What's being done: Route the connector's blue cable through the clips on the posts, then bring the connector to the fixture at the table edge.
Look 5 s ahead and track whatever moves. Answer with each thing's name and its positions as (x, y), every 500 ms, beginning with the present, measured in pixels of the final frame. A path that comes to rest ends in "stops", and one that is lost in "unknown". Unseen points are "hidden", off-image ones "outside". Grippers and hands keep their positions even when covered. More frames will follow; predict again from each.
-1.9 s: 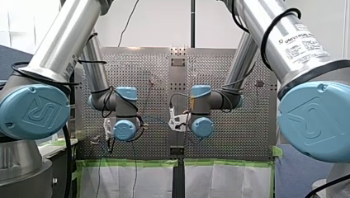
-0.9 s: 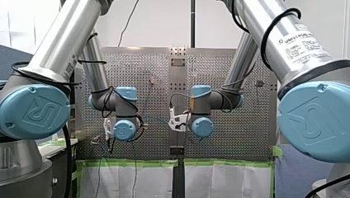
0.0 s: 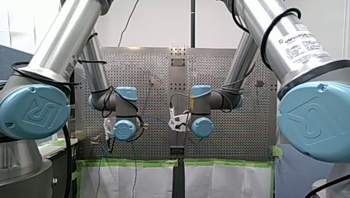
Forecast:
blue cable with connector: (135, 138) (135, 138) (135, 138) (135, 138) (134, 139) (133, 141) (133, 142) (133, 143) (130, 141) (128, 136) (128, 129)
robot's left gripper: (137, 121) (137, 121) (137, 121) (137, 121) (137, 121) (136, 128) (136, 129) (136, 129) (132, 129) (128, 118) (129, 102)
robot's right gripper: (188, 117) (188, 117) (188, 117) (188, 117) (188, 117) (188, 117) (188, 117) (186, 126) (186, 126) (182, 106) (185, 92)

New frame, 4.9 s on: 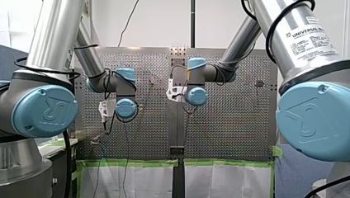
blue cable with connector: (128, 130) (127, 126) (126, 124) (128, 123) stops
robot's left gripper: (129, 105) (129, 88) (129, 85) (130, 83) (134, 83) (135, 83) (136, 85) (135, 85) (134, 85) (134, 83) (135, 83)
robot's right gripper: (184, 93) (189, 91) (189, 86) (190, 83) (193, 82) (195, 83) (196, 83) (194, 83) (194, 83) (195, 82) (195, 80)

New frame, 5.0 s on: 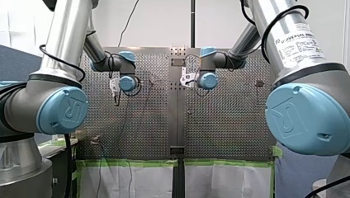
blue cable with connector: (130, 122) (130, 122) (131, 122) (131, 122) (132, 122) (133, 122) (136, 122) (139, 122) (141, 122) stops
robot's left gripper: (135, 83) (135, 84) (136, 83) (136, 84) (137, 86) (138, 83) (142, 85) (145, 83) (145, 83) (146, 80) (148, 80)

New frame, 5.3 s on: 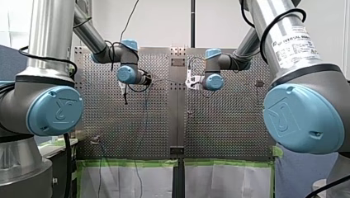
robot's left gripper: (149, 80) (148, 81) (152, 79) (159, 82) (162, 80) (163, 81) (160, 80) (161, 78) (162, 82) stops

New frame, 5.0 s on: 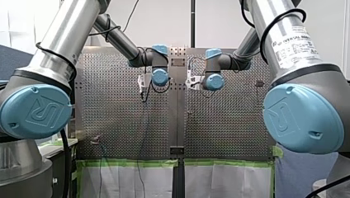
blue cable with connector: (143, 122) (143, 122) (143, 122) (143, 122) (143, 124) (142, 125) (141, 128) (142, 130) (143, 132) stops
robot's left gripper: (162, 81) (163, 81) (164, 82) (167, 84) (169, 92) (170, 96) (172, 99) (174, 109) stops
robot's right gripper: (199, 83) (199, 83) (200, 84) (200, 86) (201, 89) (204, 94) (207, 100) (213, 105) (215, 106) (216, 114) (218, 113)

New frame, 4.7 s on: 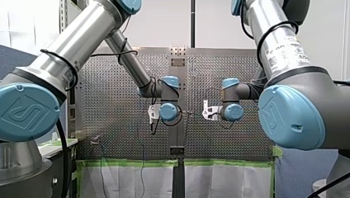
robot's left gripper: (175, 111) (178, 113) (179, 115) (179, 115) (180, 114) (179, 117) (178, 115) (178, 113) (179, 113) (179, 117) (179, 114)
robot's right gripper: (217, 113) (218, 113) (220, 116) (222, 113) (225, 113) stops

